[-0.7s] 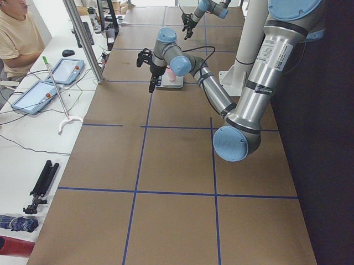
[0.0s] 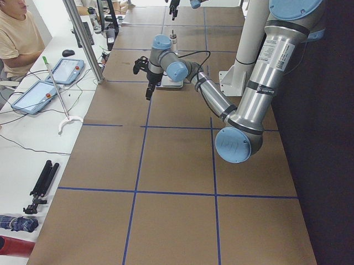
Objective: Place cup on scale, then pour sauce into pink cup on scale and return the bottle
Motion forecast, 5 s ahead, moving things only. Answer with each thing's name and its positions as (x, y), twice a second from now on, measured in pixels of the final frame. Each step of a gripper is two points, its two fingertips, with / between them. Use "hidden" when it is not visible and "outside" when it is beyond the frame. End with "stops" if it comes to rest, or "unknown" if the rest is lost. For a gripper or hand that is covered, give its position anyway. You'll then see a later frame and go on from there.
robot's left gripper: (149, 100)/(153, 90) (134, 120)/(141, 110) (124, 153)/(131, 140) (132, 187)/(139, 169) (142, 192)/(149, 174) (146, 188)/(152, 170) (145, 188)/(150, 169) (145, 187)/(150, 168) (145, 185)/(153, 167) (147, 182)/(154, 164) (147, 182)/(154, 164)
robot's right gripper: (174, 22)/(172, 17) (169, 17)/(167, 12) (165, 9)/(163, 5) (165, 5)/(163, 2) (168, 7)/(165, 3) (171, 9)/(169, 5) (172, 9)/(169, 5) (172, 11)/(169, 6) (175, 12)/(172, 7) stops

